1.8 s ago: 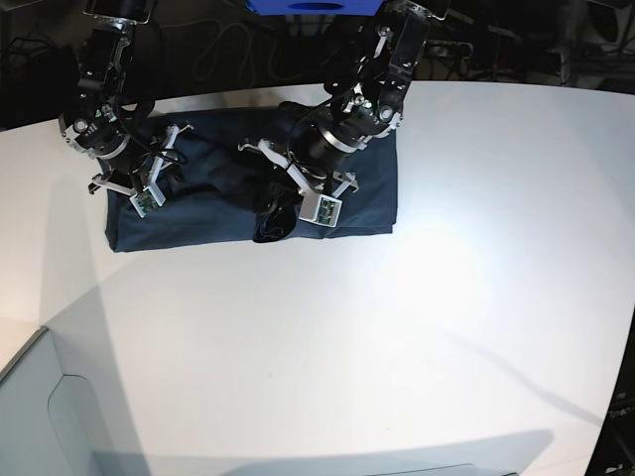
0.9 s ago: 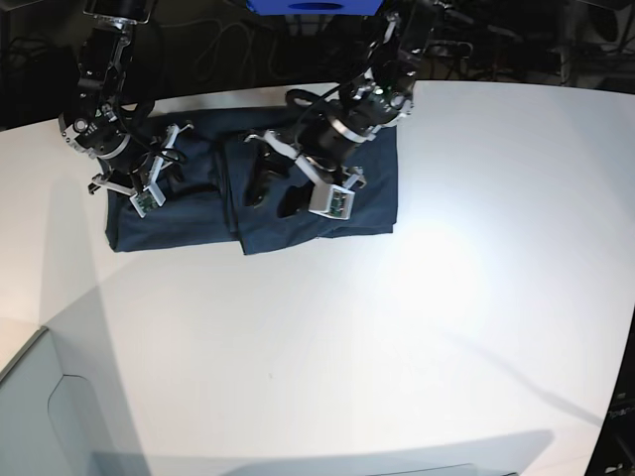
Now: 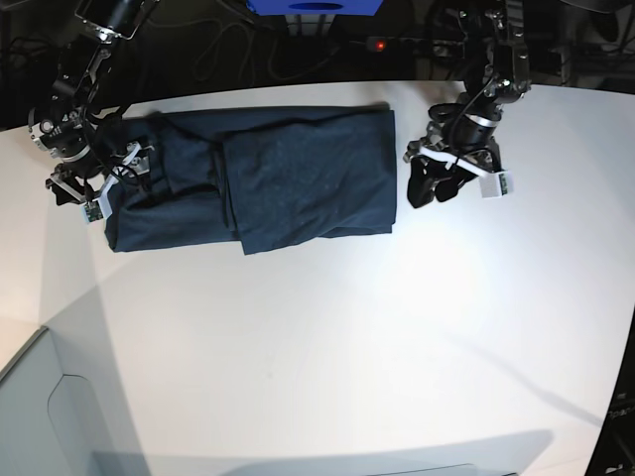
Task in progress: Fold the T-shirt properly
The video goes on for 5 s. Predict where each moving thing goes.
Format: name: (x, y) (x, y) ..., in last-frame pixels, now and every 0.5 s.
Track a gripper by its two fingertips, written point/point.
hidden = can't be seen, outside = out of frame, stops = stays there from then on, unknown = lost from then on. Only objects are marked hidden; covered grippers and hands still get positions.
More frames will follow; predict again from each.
dark navy T-shirt: (254, 178) (259, 180) (265, 182) (278, 181) (325, 173) (338, 172) (346, 173) (352, 172) stops
robot's left gripper: (451, 205)/(429, 211) (451, 184)/(430, 191) (451, 187)/(430, 194) (448, 192)/(427, 198) (435, 190)/(414, 195) (435, 186)/(414, 192) (438, 179)/(416, 185) (442, 179)/(421, 184) (489, 172)/(466, 179) (559, 177)/(537, 187) (557, 173)/(536, 183)
robot's right gripper: (136, 200)/(93, 211) (144, 200)/(108, 206) (135, 204)/(132, 205) (192, 231)/(189, 233) (328, 177)/(326, 180) (368, 177)/(366, 180) (381, 185)/(379, 189) (396, 174)/(382, 200) (351, 207)/(315, 246) (346, 160)/(312, 196) (342, 171)/(340, 172)

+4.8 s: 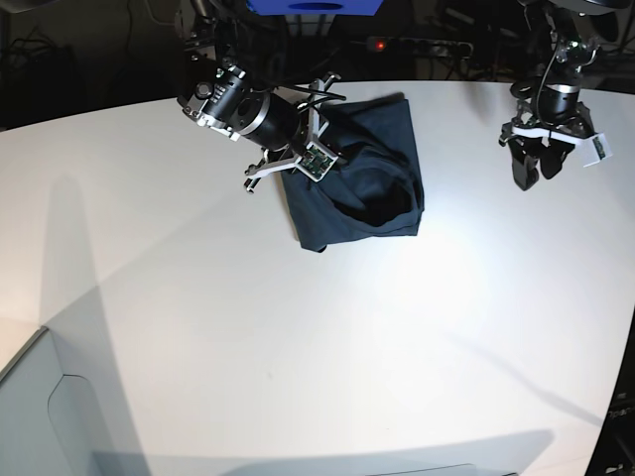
dark navy T-shirt: (353, 172) (352, 170) (351, 168) (355, 166) (359, 165) (360, 165) (361, 165) (363, 165) (364, 166) (356, 169) (313, 174)
robot's left gripper: (558, 176)/(537, 186) (557, 173)/(535, 184) (586, 168)/(566, 180) (574, 174)/(554, 189) (464, 206)/(440, 215) (458, 215)/(455, 217) (463, 216)/(462, 216) (481, 203)/(459, 212) (464, 163)/(441, 179) (413, 168)/(395, 178) (368, 213)/(364, 213)
robot's right gripper: (332, 173)/(327, 178) (383, 149)/(382, 151) (412, 108)/(401, 135) (349, 175)/(322, 209) (338, 175)/(310, 208) (337, 173)/(311, 206) (338, 165)/(314, 195) (319, 190)/(306, 205) (325, 186)/(293, 221) (313, 193)/(279, 228) (241, 215)/(201, 240)

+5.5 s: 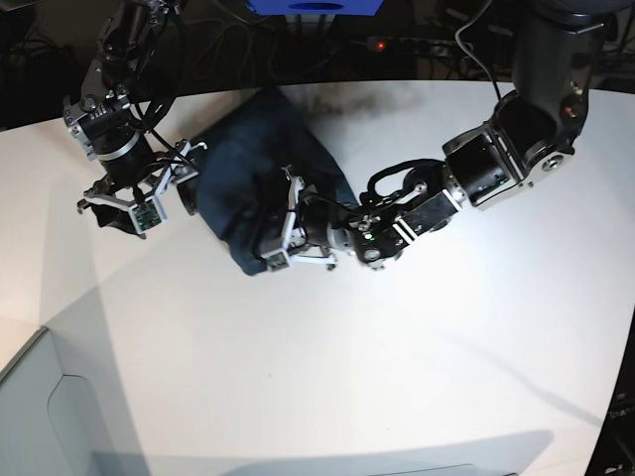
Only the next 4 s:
robot's left gripper: (282, 232)/(280, 227) (290, 282)/(277, 250) (405, 318)/(377, 294) (569, 260)/(538, 260) (587, 236)/(557, 238) (593, 158)/(593, 158) (508, 16)/(508, 16) outside outside
robot's right gripper: (180, 223)/(138, 240) (163, 224)/(121, 238) (171, 211)/(165, 212) (181, 173)/(180, 173) (180, 160)/(179, 160) (124, 90)/(123, 90) (173, 16)/(172, 16) (232, 14)/(231, 14) (181, 21)/(180, 21)

